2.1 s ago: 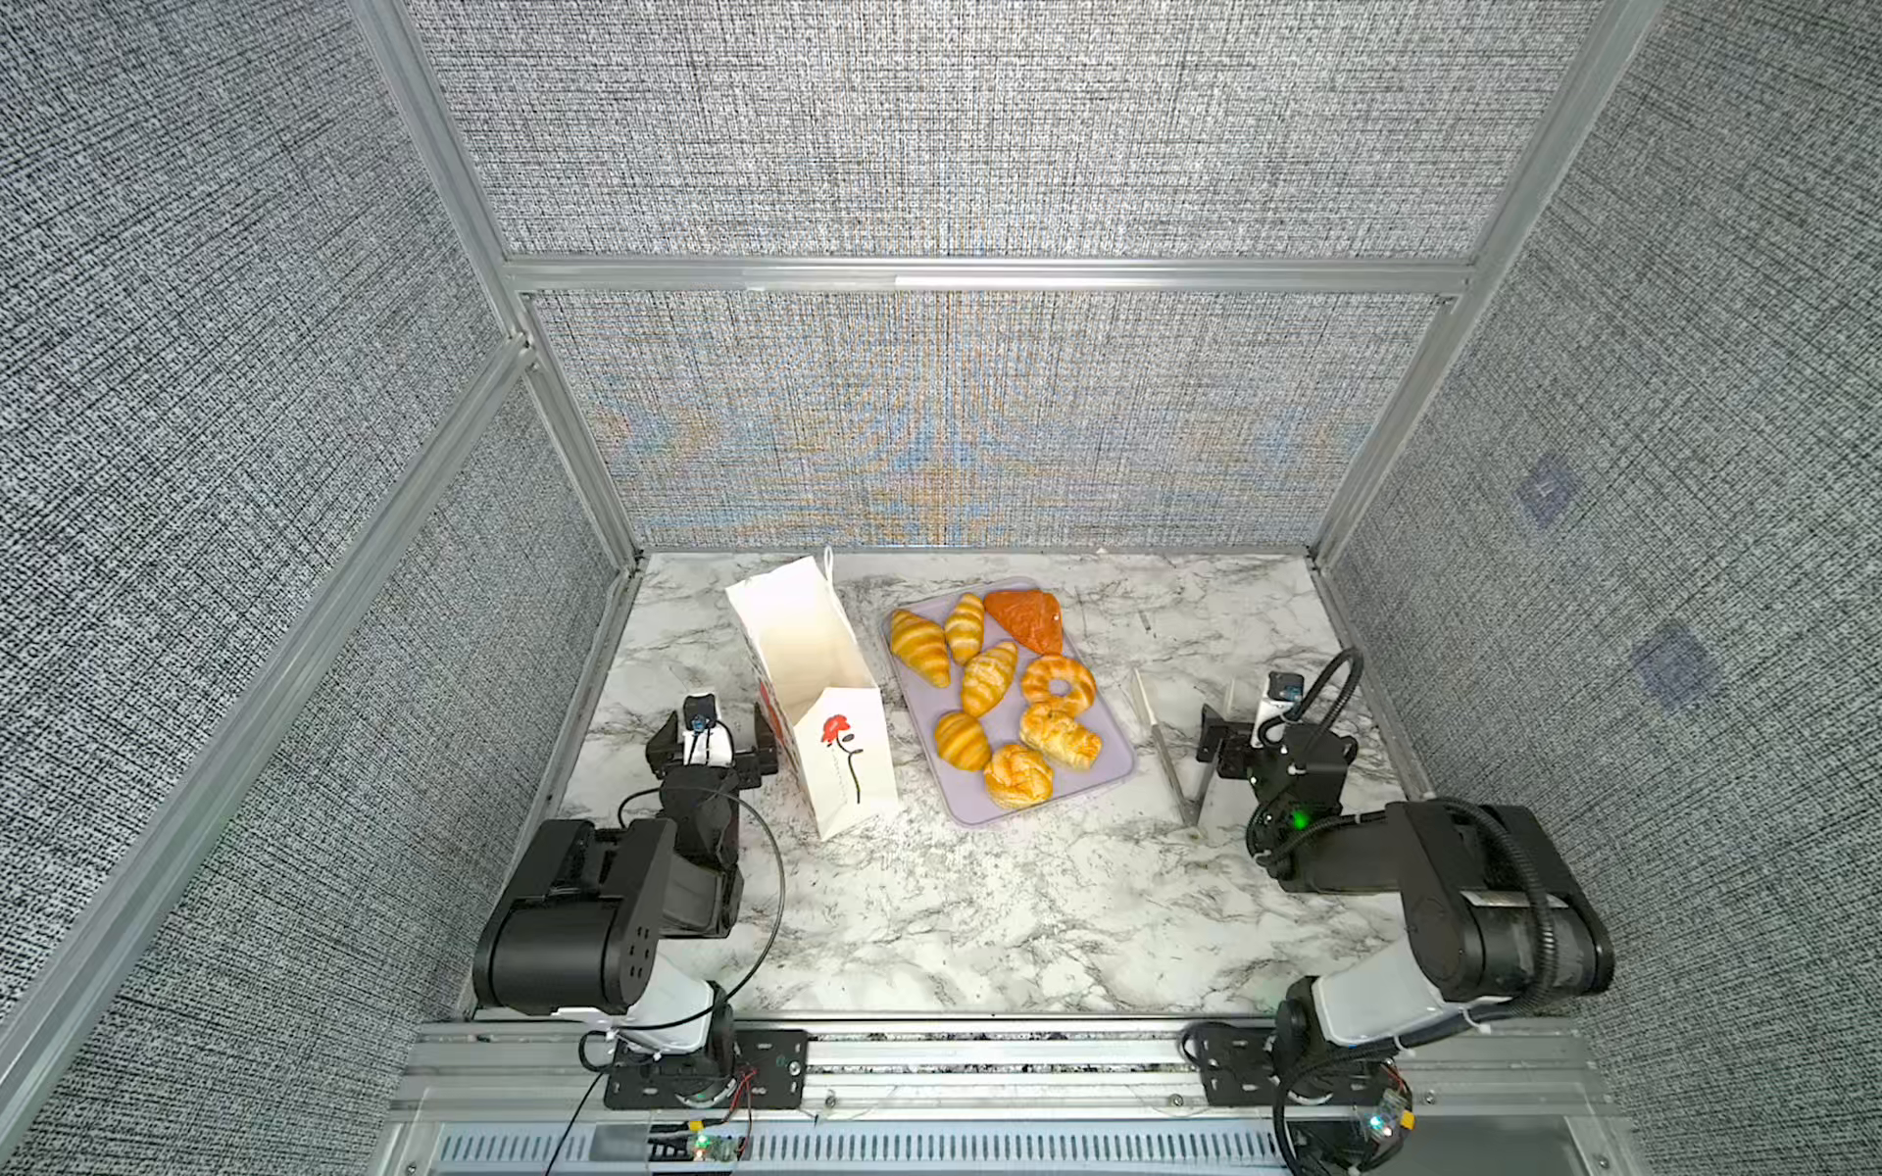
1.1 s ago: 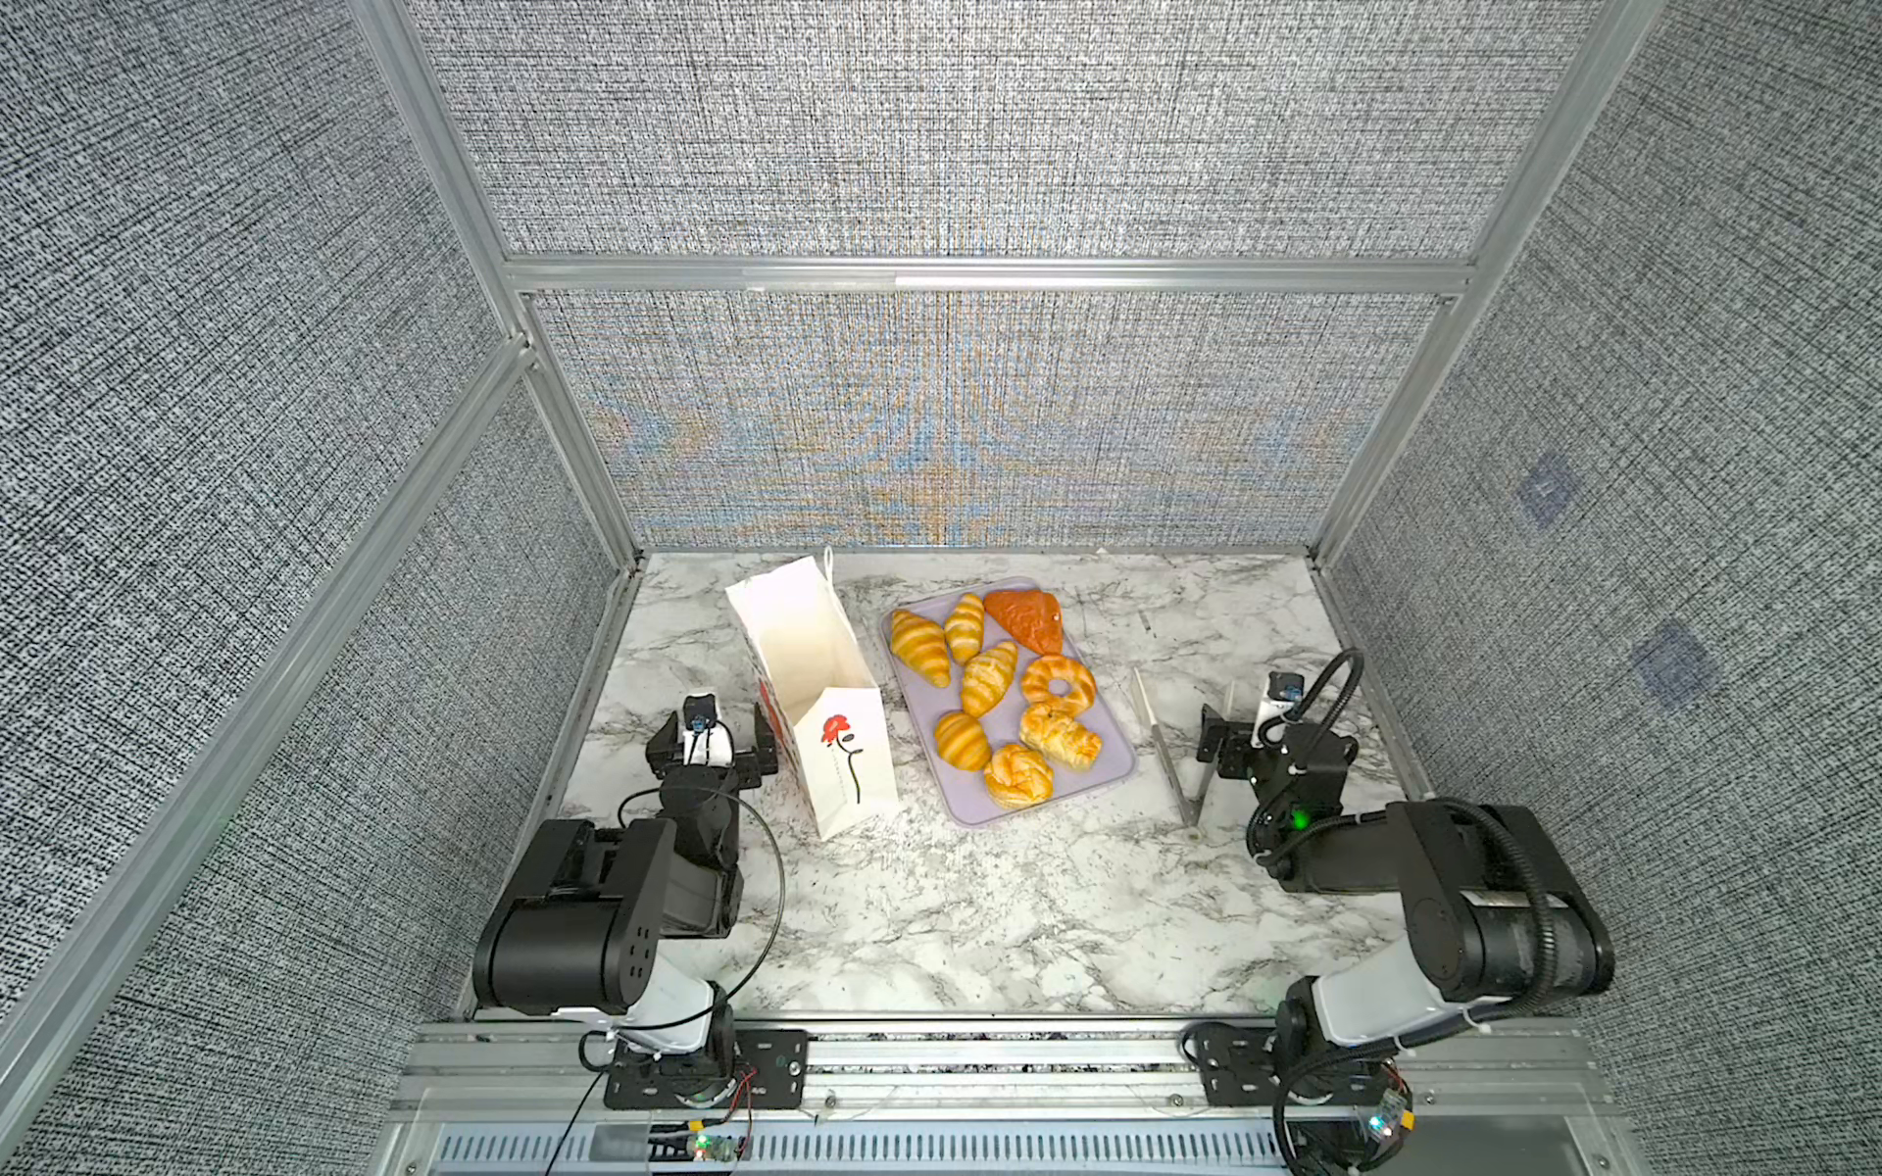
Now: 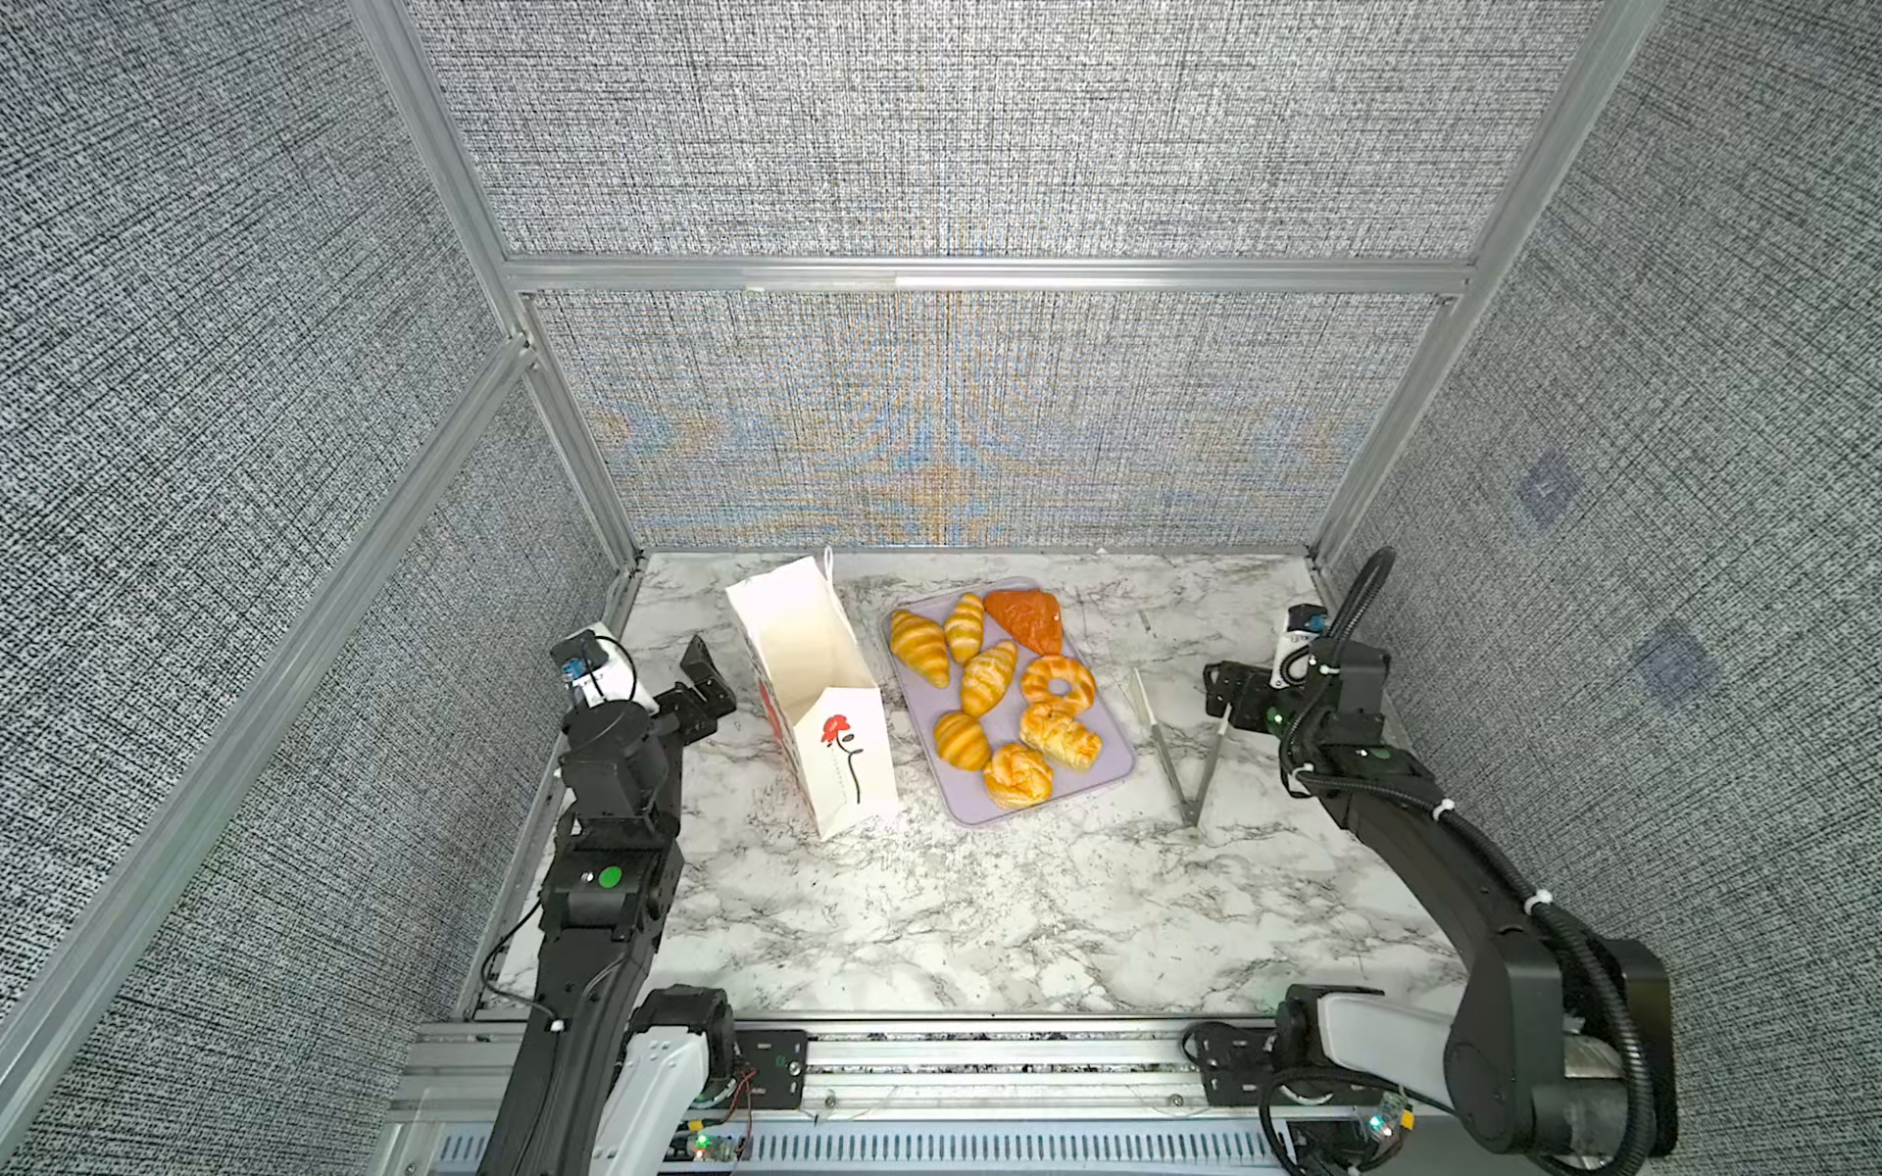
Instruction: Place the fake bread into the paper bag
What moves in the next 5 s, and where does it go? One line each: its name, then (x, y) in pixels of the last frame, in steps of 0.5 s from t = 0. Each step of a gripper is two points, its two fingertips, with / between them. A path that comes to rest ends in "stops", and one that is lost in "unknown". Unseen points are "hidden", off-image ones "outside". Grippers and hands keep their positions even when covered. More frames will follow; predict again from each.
white paper bag with rose print: (818, 697) (818, 697) (818, 697) (818, 697) (818, 697) (818, 697) (818, 692) (815, 666) (805, 628) (796, 618) (787, 615)
left gripper: (603, 644)/(697, 635) (650, 676)/(729, 661) (726, 697)/(797, 682) (740, 692)/(806, 681) (748, 688)/(801, 681) (755, 684)/(792, 679) (764, 674)/(782, 671) (762, 646)/(777, 643) (752, 612)/(764, 609) (732, 604)/(758, 599) (710, 603)/(754, 595)
right gripper: (1209, 667)/(1285, 673) (1191, 659)/(1265, 664) (1194, 670)/(1265, 676) (1191, 677)/(1262, 683) (1191, 682)/(1260, 688) (1190, 683)/(1258, 689) (1188, 676)/(1256, 681) (1189, 675)/(1256, 681) (1193, 686)/(1258, 692) (1174, 697)/(1237, 702) (1149, 709)/(1211, 712)

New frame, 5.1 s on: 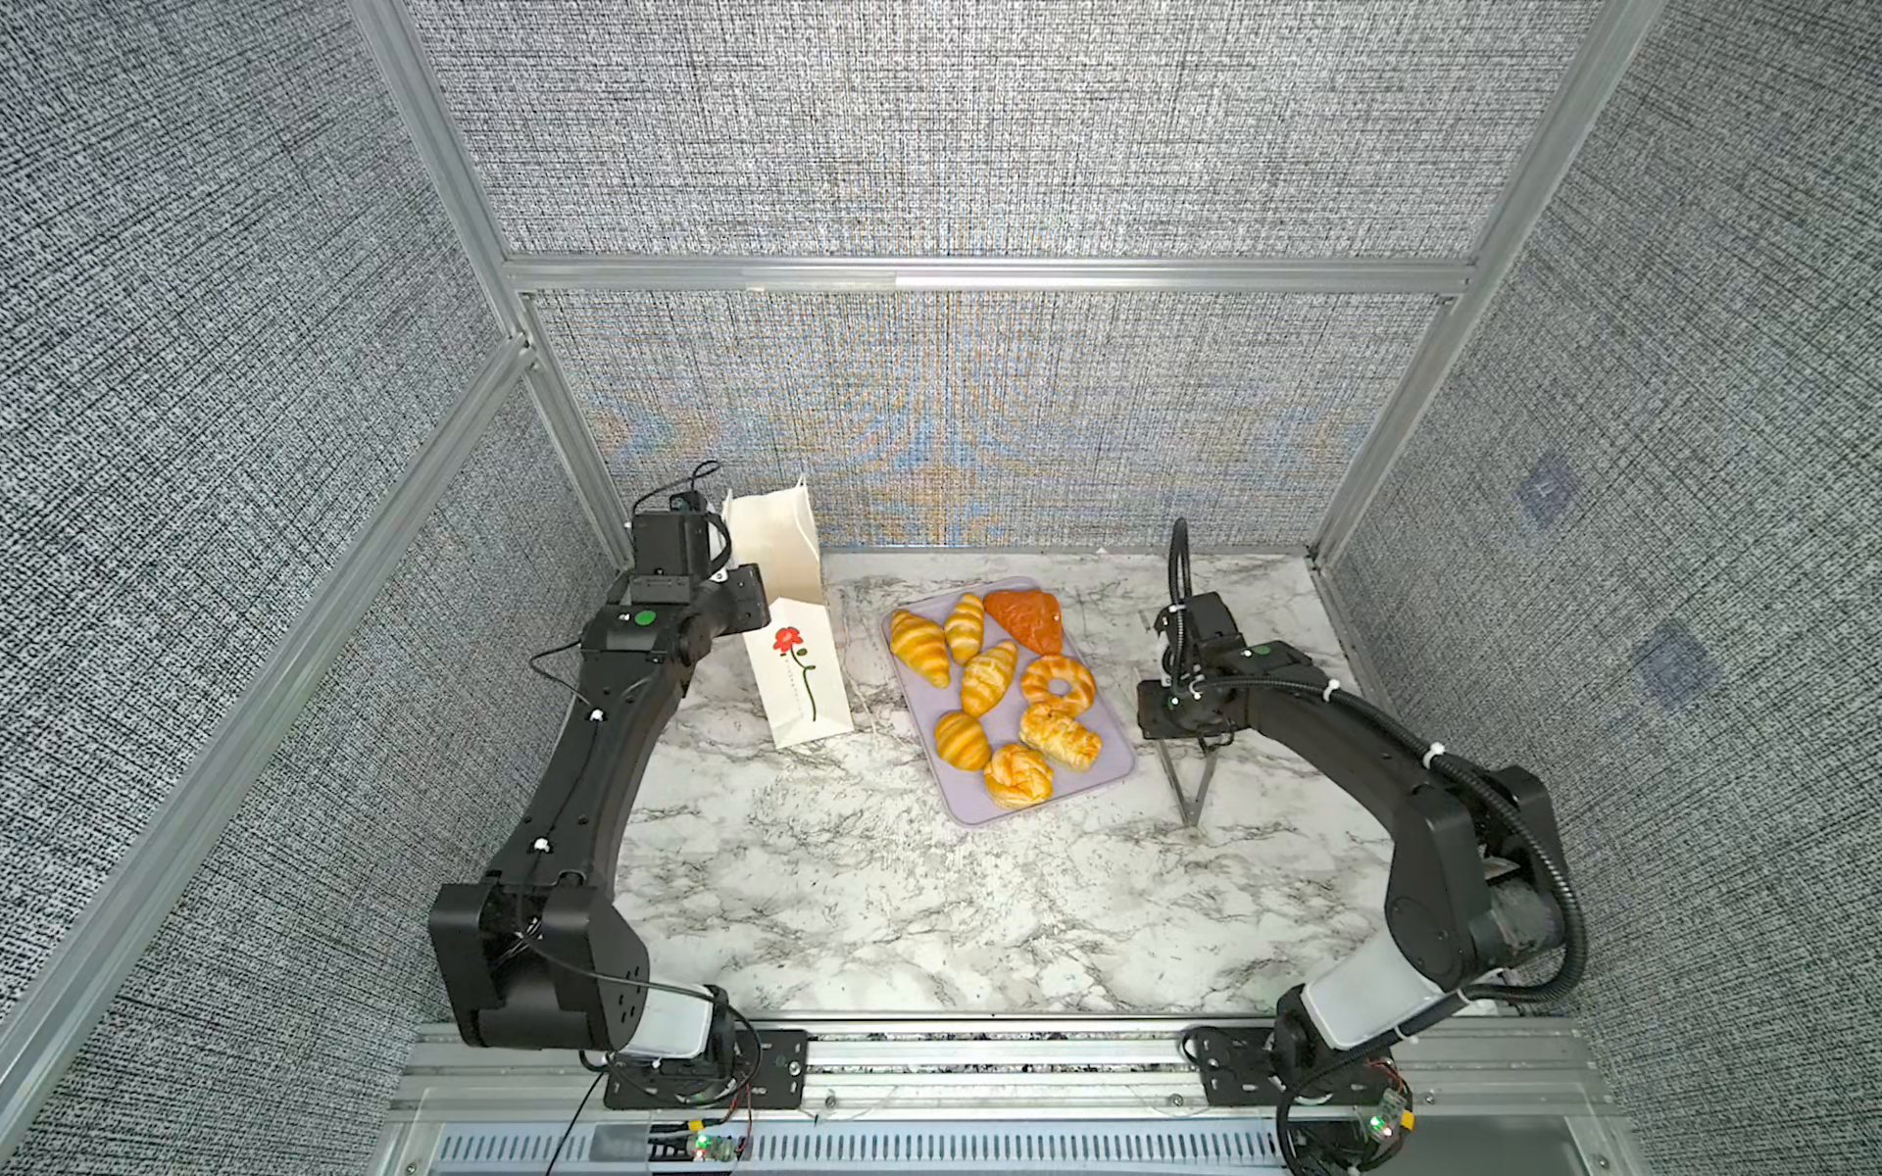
metal tongs with white slotted tips: (1185, 744) (1185, 744) (1185, 744) (1187, 727) (1180, 676) (1159, 615) (1139, 573) (1110, 564) (1088, 562) stops
left gripper: (706, 603)/(753, 594) (711, 595)/(782, 585) (782, 597)/(856, 591) (881, 591)/(953, 585) (970, 582)/(1029, 570) (1029, 556)/(1070, 554) (1069, 544)/(1098, 557) (1075, 547)/(1100, 562) (1076, 547)/(1098, 560) (1083, 547)/(1097, 557) (1093, 545)/(1102, 552)
right gripper: (1144, 711)/(1206, 714) (1171, 728)/(1224, 731) (1203, 747)/(1241, 750) (1206, 739)/(1230, 742) (1199, 702)/(1211, 703) (1169, 651)/(1179, 648) (1140, 616)/(1149, 611) (1115, 608)/(1124, 602) (1099, 606)/(1107, 600) stops

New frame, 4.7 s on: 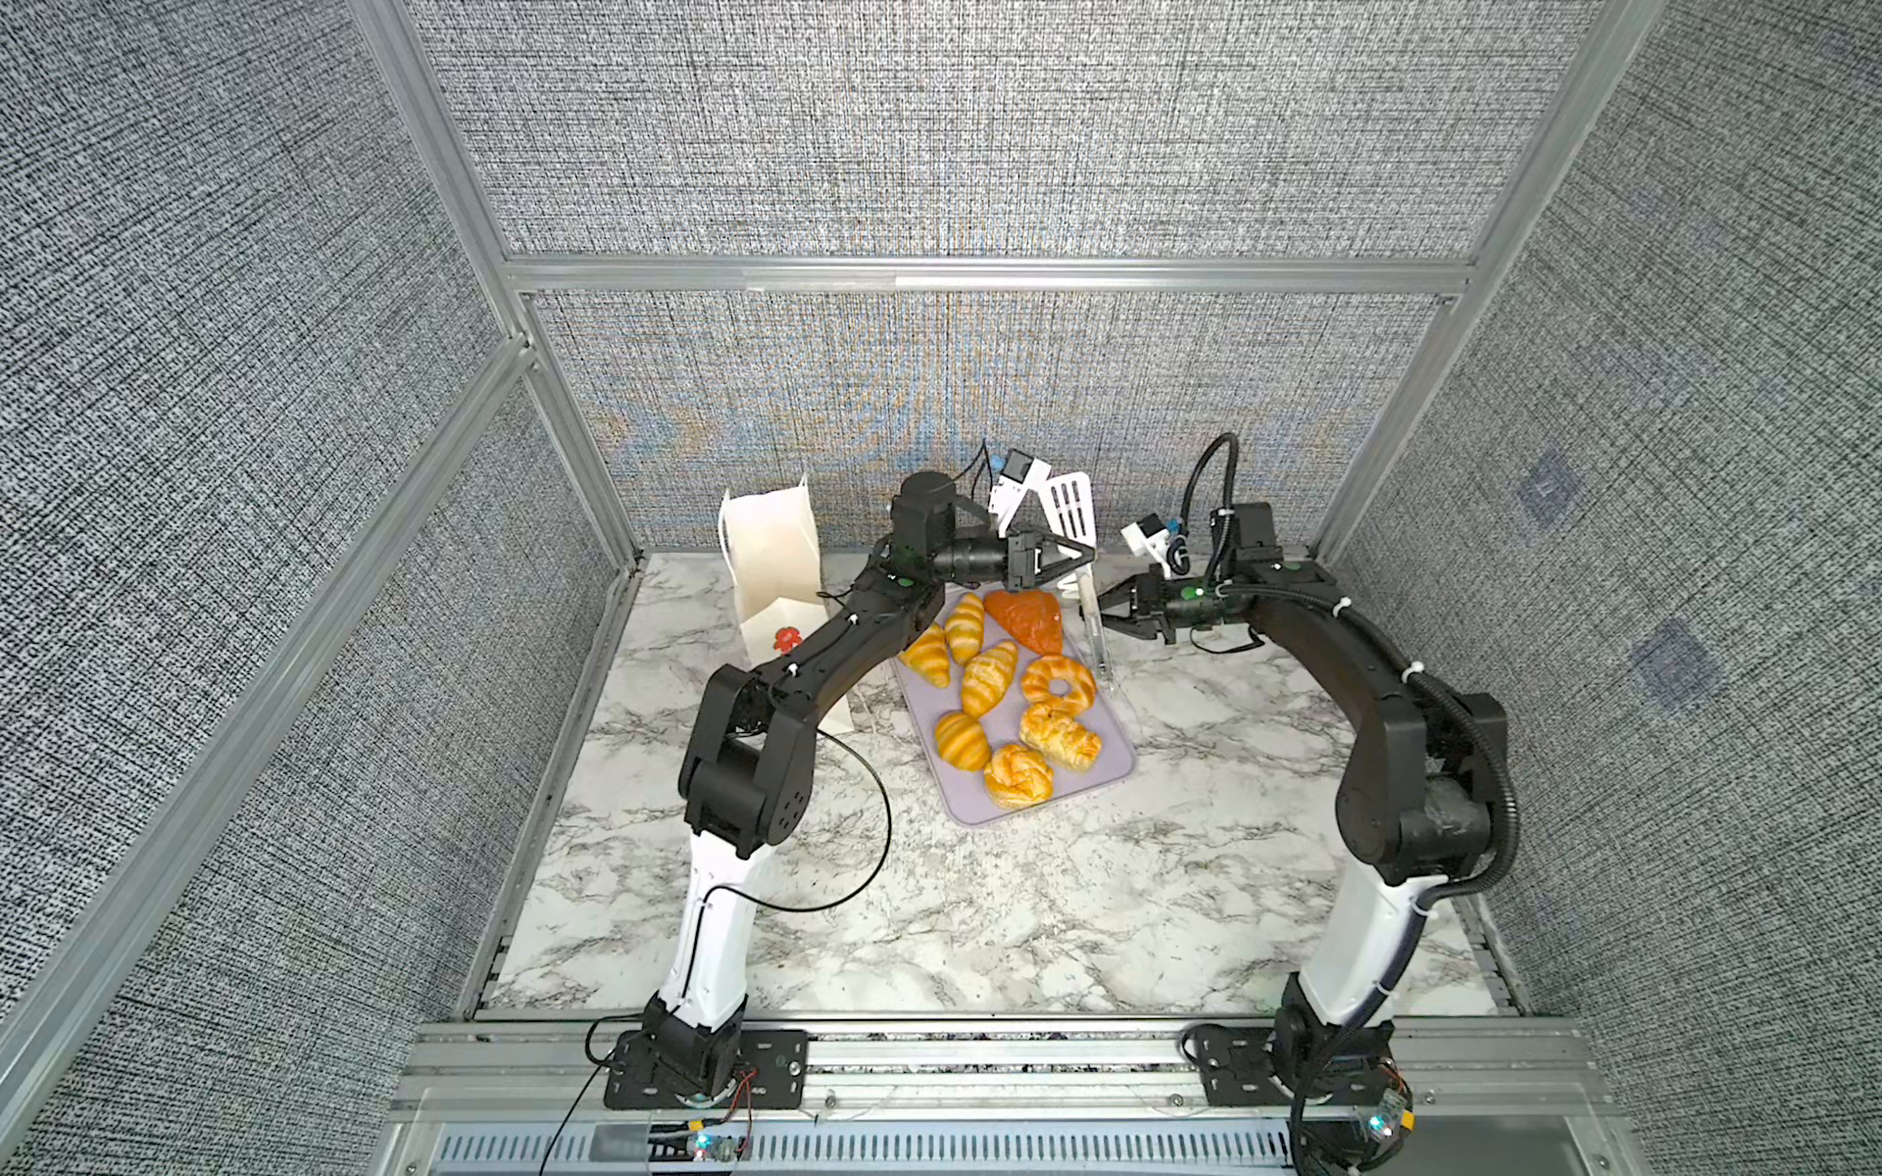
metal tongs with white slotted tips: (1079, 559) (1087, 559) (1116, 570) (1137, 581) (1157, 592) (1169, 592) (1170, 591) (1170, 600) (1172, 614) (1163, 652) (1147, 706)
left gripper: (1088, 547)/(1097, 556) (1096, 544)/(1105, 550) (1122, 552)/(1131, 558) (1145, 564)/(1154, 572) (1169, 577)/(1177, 585) (1178, 579)/(1187, 586) (1179, 579)/(1188, 585) (1168, 579)/(1186, 590) (1133, 573)/(1156, 587) (1091, 587)/(1120, 600) (1047, 614)/(1085, 626)
right gripper: (1094, 612)/(1103, 597) (1116, 617)/(1111, 586) (1170, 616)/(1155, 587) (1156, 622)/(1154, 598) (1141, 628)/(1153, 609) (1136, 627)/(1155, 609) (1133, 626)/(1153, 609) (1132, 631)/(1150, 613) (1138, 644)/(1158, 626) (1138, 678)/(1165, 659) (1132, 726)/(1170, 703)

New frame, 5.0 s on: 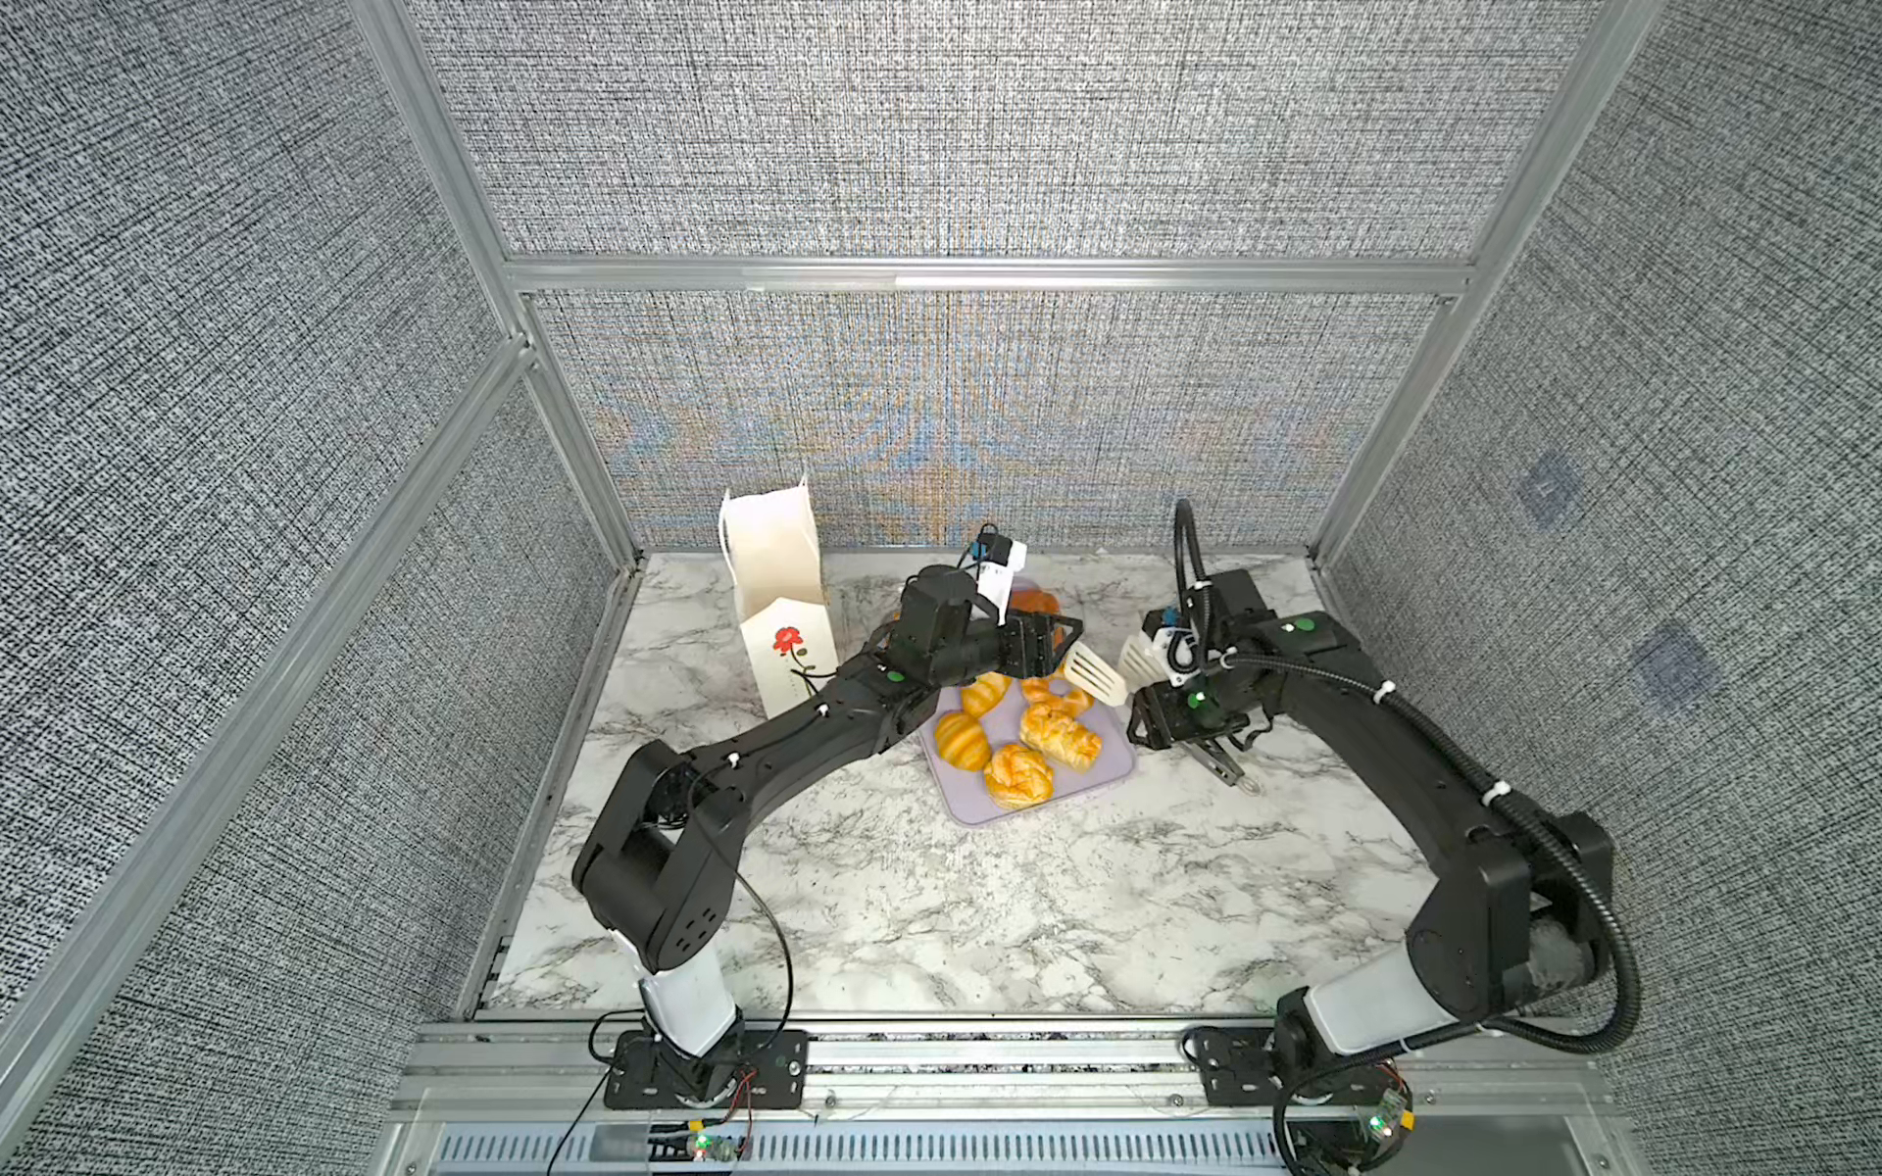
metal tongs with white slotted tips: (1147, 706) (1129, 744) (1135, 769) (1123, 762) (1122, 763) (1121, 764) (1126, 761) (1123, 735) (1088, 694) (1027, 661) (956, 637)
golden braided bread: (1059, 732) (1059, 732) (1059, 732) (1058, 732) (1056, 731) (1053, 729) (1056, 720) (1050, 679) (1015, 620) (948, 573) (869, 544)
left gripper: (1047, 614)/(1085, 626) (995, 646)/(1038, 655) (958, 686)/(1010, 695) (931, 715)/(990, 724) (923, 720)/(982, 729) (916, 725)/(975, 734) (894, 723)/(956, 732) (829, 747)/(897, 753) (759, 797)/(829, 788) (731, 766)/(804, 758) (737, 740)/(810, 734)
right gripper: (1132, 726)/(1170, 703) (1124, 761)/(1155, 737) (1124, 781)/(1150, 755) (1117, 776)/(1140, 753) (1113, 775)/(1135, 754) (1109, 773)/(1130, 755) (1115, 767)/(1132, 750) (1118, 744)/(1135, 729) (1094, 714)/(1112, 700) (1028, 690)/(1051, 675) (943, 673)/(972, 656)

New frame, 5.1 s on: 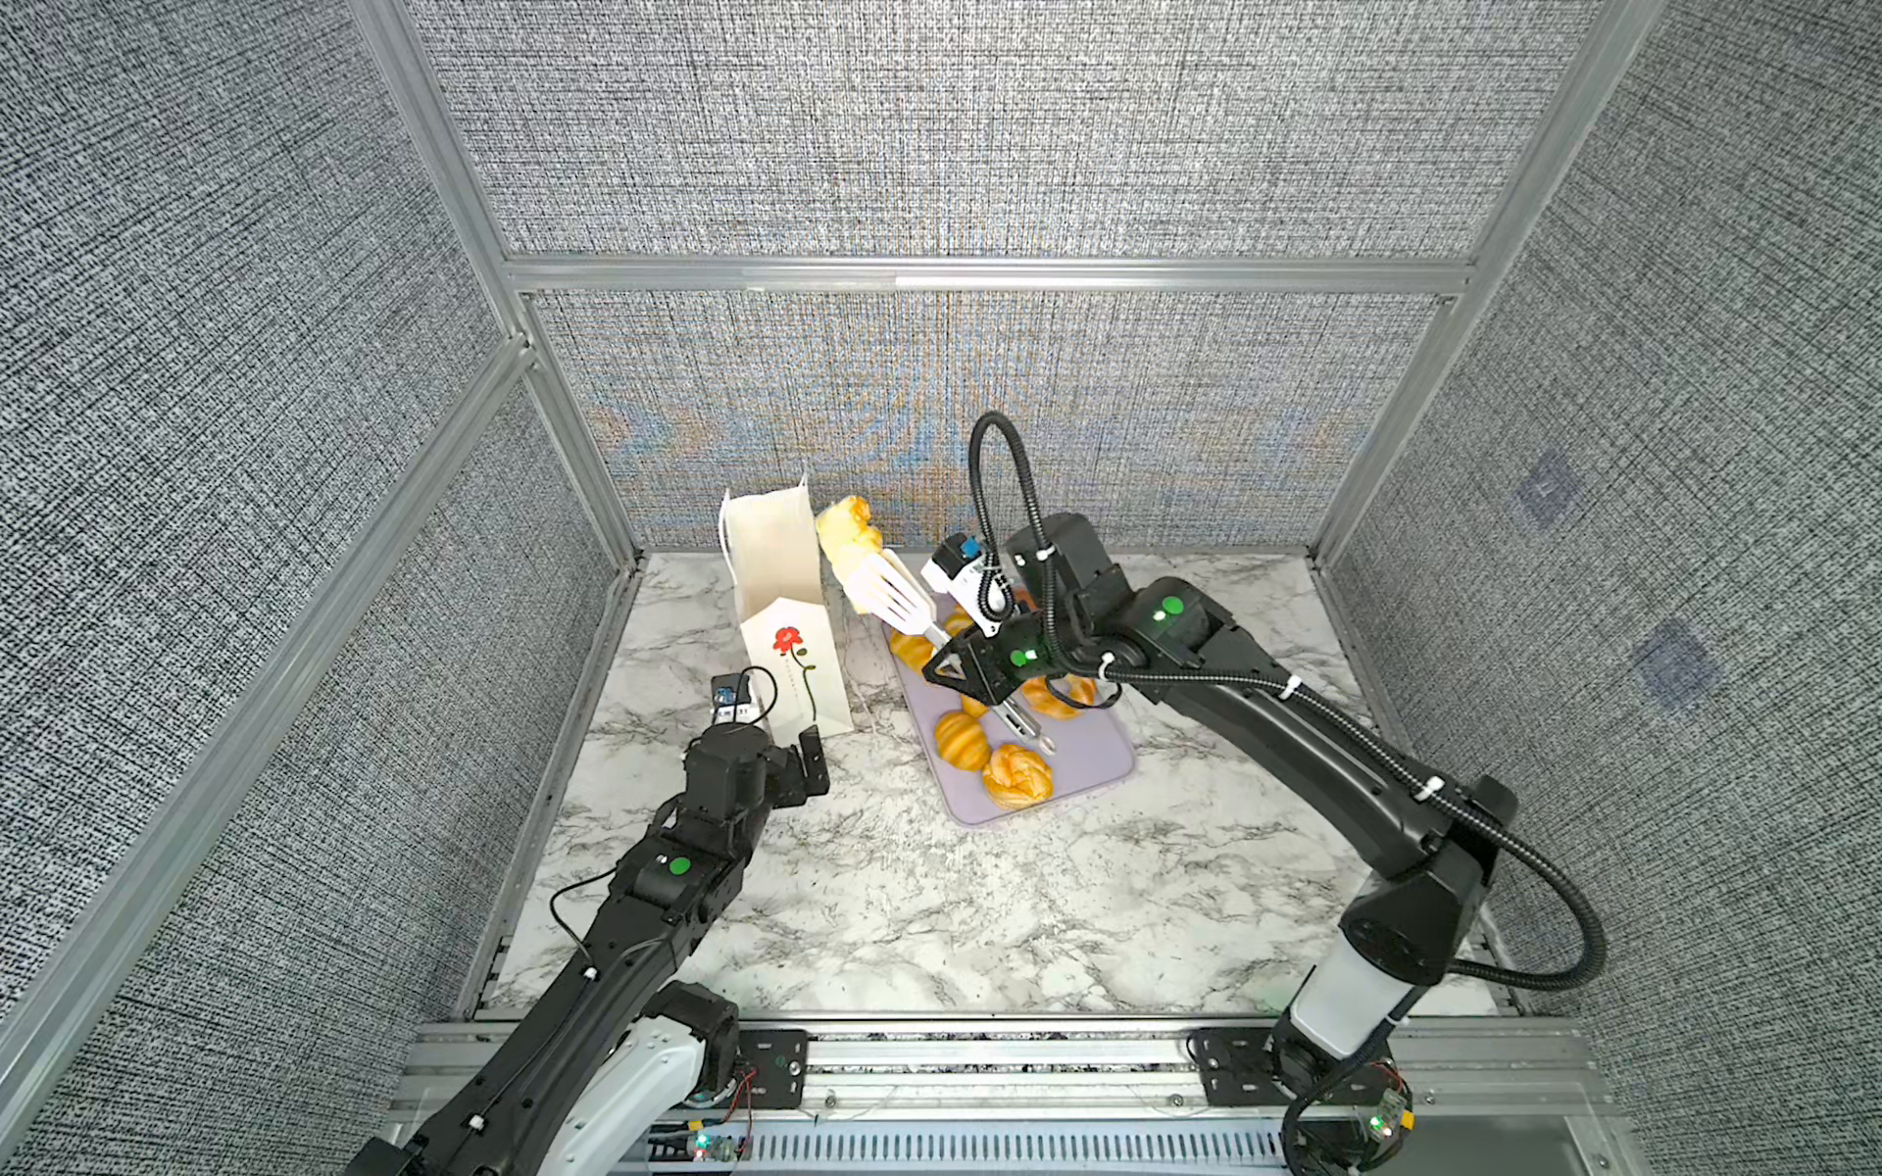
metal tongs with white slotted tips: (941, 632) (923, 626) (903, 620) (885, 615) (867, 610) (855, 606) (868, 605) (883, 603) (902, 603) (973, 617) (1026, 629)
golden braided bread: (853, 538) (844, 532) (826, 526) (812, 524) (797, 522) (788, 522) (797, 526) hidden hidden hidden hidden
left gripper: (738, 735)/(812, 729) (762, 720)/(835, 717) (762, 720)/(835, 717) (752, 723)/(826, 718) (743, 727)/(816, 719) (735, 727)/(809, 718) (736, 717)/(810, 706) (734, 702)/(810, 693) (701, 683)/(775, 672) (697, 612)/(770, 606) (700, 597)/(756, 585)
right gripper: (926, 670)/(956, 653) (912, 664)/(941, 647) (894, 653)/(923, 635) (877, 647)/(907, 629) (860, 642)/(890, 622) (849, 637)/(879, 616) (860, 632)/(892, 610) (872, 633)/(910, 606) (893, 635)/(933, 608) (959, 644)/(1000, 617) (1017, 656)/(1056, 629)

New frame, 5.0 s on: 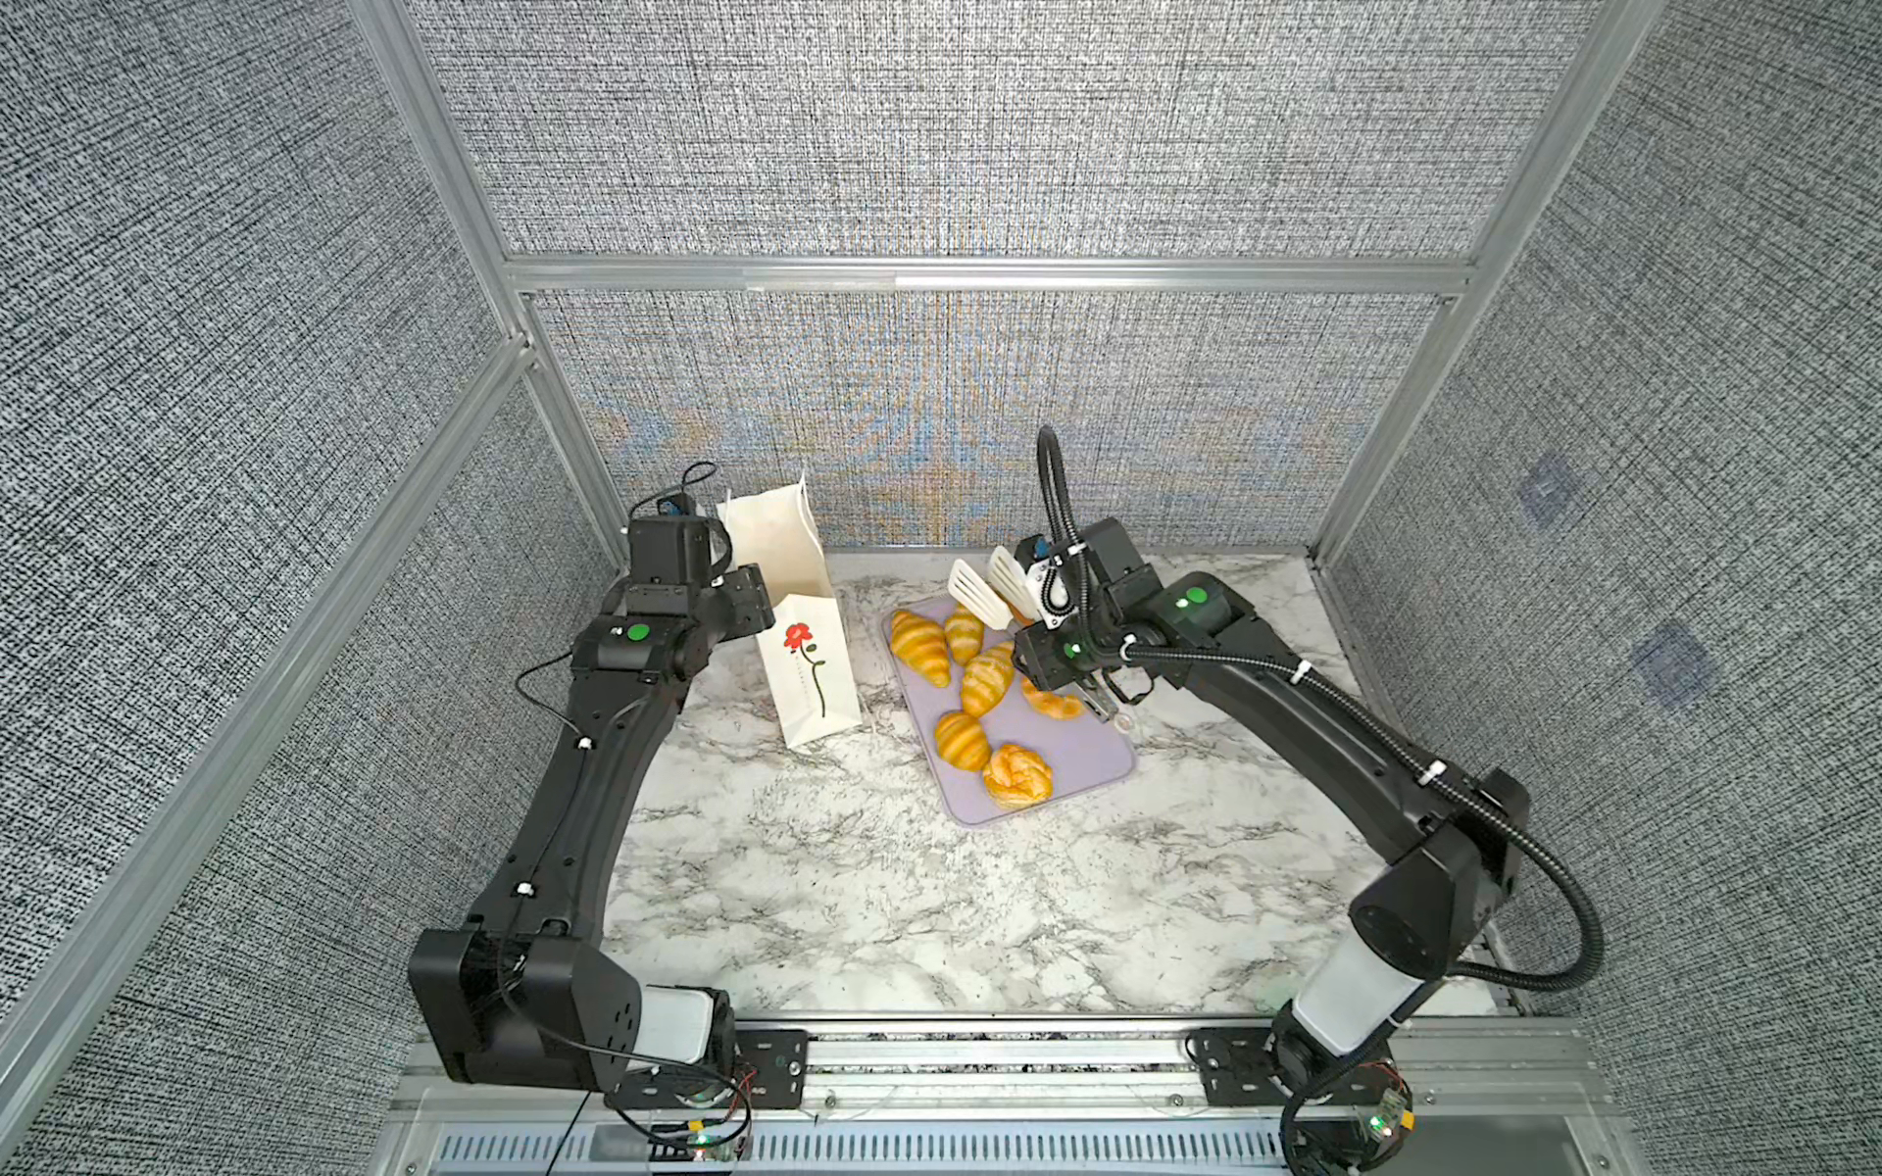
white paper bag with rose print: (791, 612) (791, 612) (800, 612) (815, 612) (835, 612) (835, 624) stops
metal tongs with white slotted tips: (1026, 629) (1064, 650) (1091, 670) (1097, 679) (1100, 726) (1100, 765) (1089, 790) (1077, 797) (1067, 796) stops
left gripper: (700, 597)/(756, 585) (723, 603)/(756, 594) (750, 600)/(767, 594) (753, 597)/(779, 588) (732, 603)/(785, 591) (732, 605)/(785, 594) (749, 613)/(805, 607) (748, 638)/(805, 635) (756, 682)/(818, 680) (788, 724)/(852, 726) (818, 753)/(882, 759)
right gripper: (1017, 656)/(1056, 629) (1053, 676)/(1091, 650) (1076, 697)/(1115, 670) (1082, 706)/(1120, 679) (1085, 747)/(1123, 720) (1083, 786)/(1121, 757) (1071, 807)/(1109, 777) (1059, 811)/(1094, 782) (1050, 808)/(1081, 782) (1050, 806)/(1077, 782) (1041, 800)/(1064, 779)

